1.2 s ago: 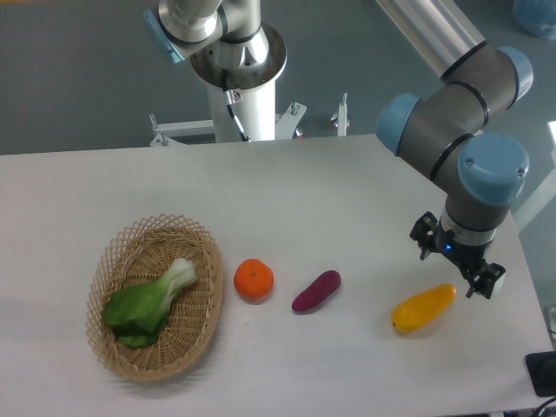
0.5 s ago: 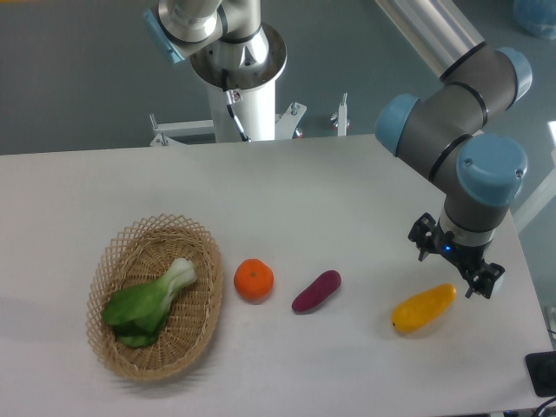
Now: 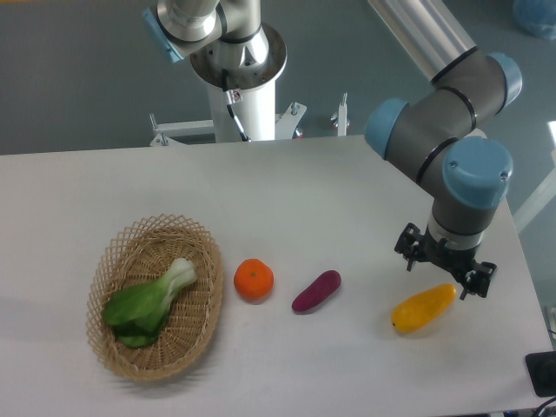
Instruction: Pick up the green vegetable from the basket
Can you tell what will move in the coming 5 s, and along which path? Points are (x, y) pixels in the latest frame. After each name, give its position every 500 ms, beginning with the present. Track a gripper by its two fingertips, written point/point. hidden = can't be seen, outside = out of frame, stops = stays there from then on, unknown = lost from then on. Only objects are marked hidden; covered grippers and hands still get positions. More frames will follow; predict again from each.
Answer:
green bok choy: (147, 304) (147, 304) (147, 304) (147, 304) (147, 304) (147, 304) (146, 305) (145, 307) (207, 323) (300, 330) (394, 326)
gripper: (463, 293)/(414, 268) (389, 312)/(342, 286) (292, 325)/(250, 295) (204, 306)/(173, 271) (188, 294)/(156, 262) (186, 299)/(153, 270) (169, 286)/(167, 285) (167, 285)/(165, 284) (214, 301)/(213, 300) (305, 299)/(303, 298) (407, 306)/(405, 305)

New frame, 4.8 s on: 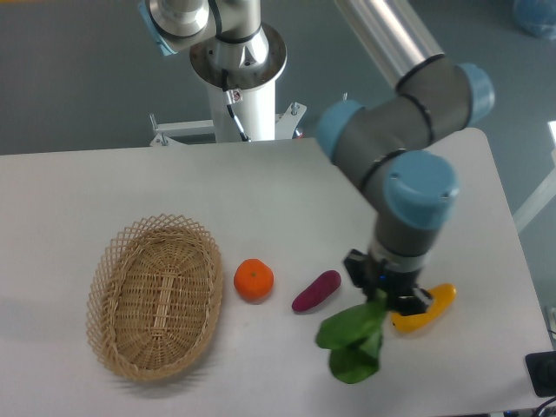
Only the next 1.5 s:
green bok choy: (359, 333) (417, 321) (435, 316) (435, 315)
gripper: (375, 309)/(373, 307) (446, 291)/(444, 290) (456, 293)/(452, 290) (457, 293)/(451, 289)

